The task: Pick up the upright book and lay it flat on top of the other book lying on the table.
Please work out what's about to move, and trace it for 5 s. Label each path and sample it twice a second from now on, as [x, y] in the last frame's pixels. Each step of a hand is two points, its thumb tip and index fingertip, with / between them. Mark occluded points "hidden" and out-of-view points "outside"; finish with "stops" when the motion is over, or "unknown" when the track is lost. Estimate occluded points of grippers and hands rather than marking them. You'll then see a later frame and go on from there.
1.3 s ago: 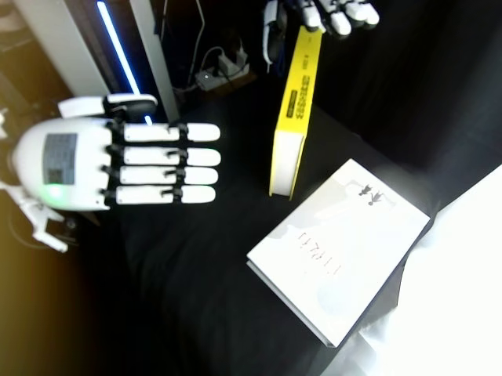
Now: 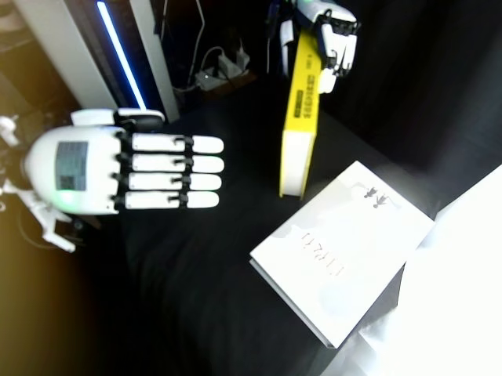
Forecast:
yellow book: [301, 114] [293, 100] [286, 115] [280, 124] [280, 125] [288, 133] [299, 153] [307, 193] [323, 202] [343, 202] [355, 211]
left robot hand: [164, 119]/[224, 145] [165, 124]/[224, 150] [201, 93]/[261, 79] [230, 84]/[290, 62] [241, 99]/[294, 102] [246, 109]/[283, 115] [249, 129]/[280, 133] [267, 141]/[297, 148] [279, 165]/[311, 174] [296, 187]/[329, 199] [308, 200]/[341, 217]
right robot hand: [287, 70]/[324, 92] [283, 49]/[322, 70] [283, 47]/[322, 78] [279, 48]/[316, 80] [275, 49]/[311, 70] [276, 49]/[324, 47] [279, 59]/[336, 14] [272, 62]/[325, 11] [267, 61]/[318, 11] stops

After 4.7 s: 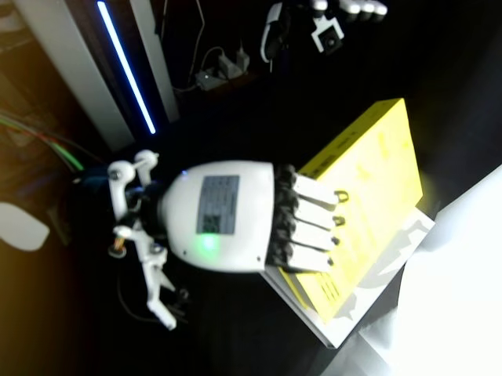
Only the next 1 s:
yellow book: [351, 206] [358, 214] [348, 240]
left robot hand: [306, 192]/[340, 207] [309, 205]/[342, 224] [275, 204]/[334, 247]

